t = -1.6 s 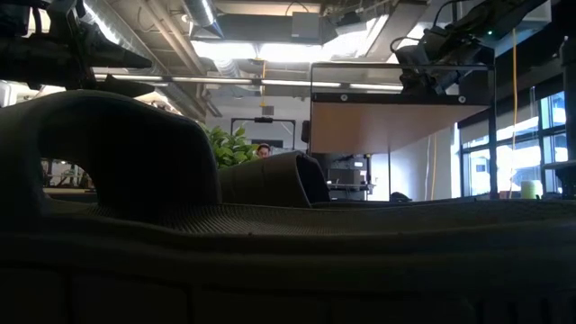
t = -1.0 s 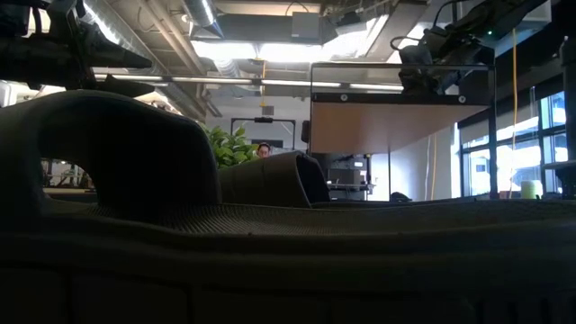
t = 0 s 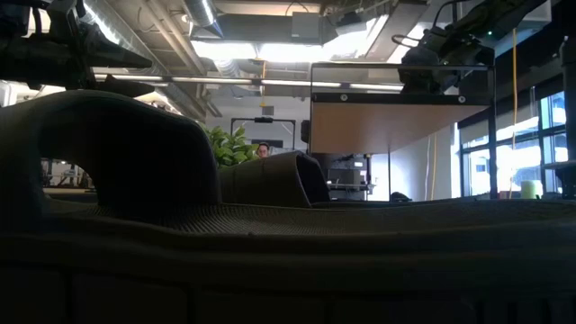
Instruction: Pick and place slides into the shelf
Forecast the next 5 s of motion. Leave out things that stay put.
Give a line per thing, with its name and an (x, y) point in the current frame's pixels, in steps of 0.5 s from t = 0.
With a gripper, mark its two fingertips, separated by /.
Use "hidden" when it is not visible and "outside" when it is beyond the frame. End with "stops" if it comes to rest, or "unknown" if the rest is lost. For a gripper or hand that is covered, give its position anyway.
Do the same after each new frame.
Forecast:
robot's right gripper: (392, 111)/(395, 121) (397, 118)/(400, 127) (396, 117)/(398, 125) (404, 103)/(404, 109) (404, 121)/(403, 123) (396, 124)/(396, 126) (393, 122)/(393, 125) (396, 118)/(397, 120) (392, 110)/(393, 112) (395, 37)/(394, 49) outside

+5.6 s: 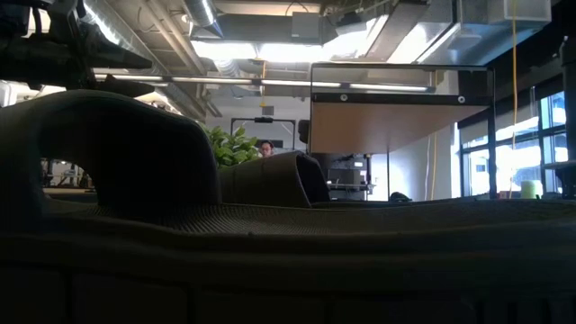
robot's left gripper: (155, 88)/(153, 67) (155, 71)/(150, 47) outside outside outside outside outside outside outside outside outside

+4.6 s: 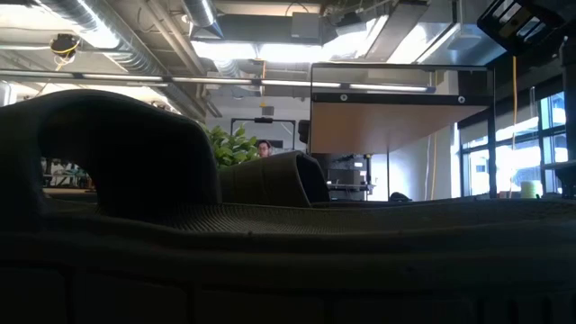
dark olive slide sandal: hidden hidden hidden hidden (283, 3) (303, 22) (337, 53) (371, 85) (361, 93) (351, 101) (352, 102)
dark olive slide sandal: (261, 229) (269, 230) (277, 230) stops
robot's left gripper: outside outside outside outside outside outside (355, 34)/(355, 34) (380, 68)/(380, 68) (377, 87)/(377, 87) (372, 97)/(371, 98) (375, 95)/(375, 95)

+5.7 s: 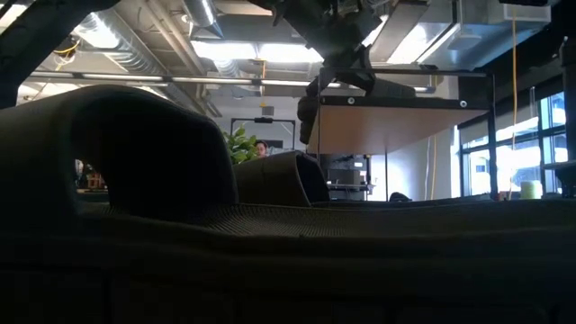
robot's left gripper: (378, 91)/(378, 91) (375, 100)/(375, 100) (379, 100)/(378, 100) (380, 99)/(377, 102) (381, 95)/(372, 108) (367, 69)/(361, 81) (292, 98)/(292, 98) (298, 107)/(298, 108) (306, 103)/(308, 104) (298, 109)/(298, 112) (302, 109)/(304, 112)

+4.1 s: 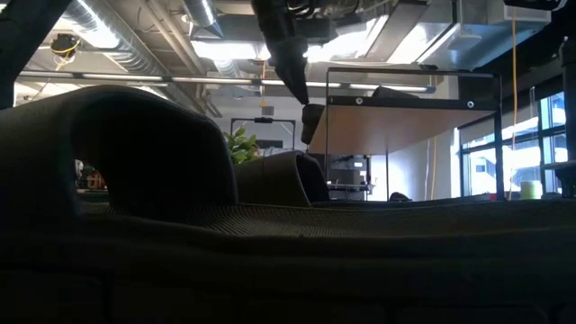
dark olive slide sandal: (277, 230) (277, 230) (277, 230) (277, 230) (277, 230) (277, 230) (277, 230) (277, 230) (277, 230) (282, 232) (292, 234)
robot's left gripper: (305, 104)/(306, 105) (299, 110)/(300, 112) (302, 109)/(304, 112) (267, 93)/(268, 94) outside outside outside outside outside outside (23, 182)/(21, 184)

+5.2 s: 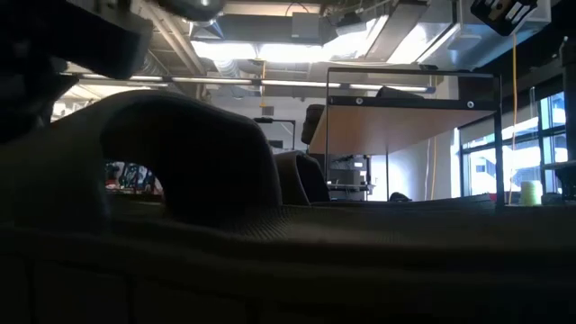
dark olive slide sandal: hidden (68, 27) (259, 6) (302, 13) (351, 32) (357, 59) (360, 72) (360, 75) (360, 75) (363, 74) (368, 74)
robot's left gripper: (30, 179)/(29, 180) outside outside (346, 3)/(346, 3) (385, 13)/(385, 13) (394, 44)/(394, 44) (398, 64)/(396, 66) (399, 62)/(396, 67) (399, 62)/(396, 67) (400, 58)/(390, 74) (401, 28)/(393, 45)

